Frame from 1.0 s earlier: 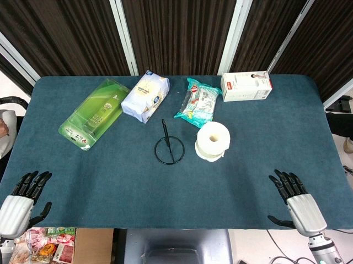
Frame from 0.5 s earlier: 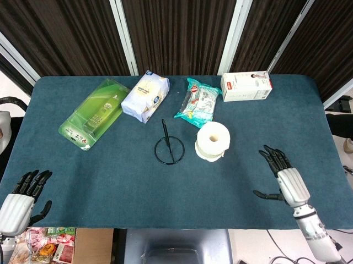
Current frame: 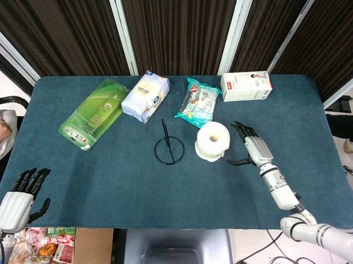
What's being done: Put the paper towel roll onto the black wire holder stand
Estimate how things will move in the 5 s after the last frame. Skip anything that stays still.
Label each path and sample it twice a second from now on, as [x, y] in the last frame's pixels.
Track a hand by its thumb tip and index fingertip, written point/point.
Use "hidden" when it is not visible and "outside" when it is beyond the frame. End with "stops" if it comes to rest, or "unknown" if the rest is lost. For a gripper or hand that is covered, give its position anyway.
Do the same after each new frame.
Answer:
white paper towel roll: [212, 141] [212, 141] [211, 140] [212, 130] [198, 116] [172, 111] [167, 119] [168, 121] [169, 131] [168, 145] [168, 146]
right robot hand: [227, 161]/[231, 124] [220, 156]/[224, 121] [216, 153]/[221, 122] [218, 146]/[224, 113] [206, 136]/[212, 97] [181, 132]/[186, 89] [173, 136]/[178, 98] [174, 135]/[180, 100] [180, 138]/[187, 98] [208, 159]/[209, 117] [239, 186]/[236, 146]

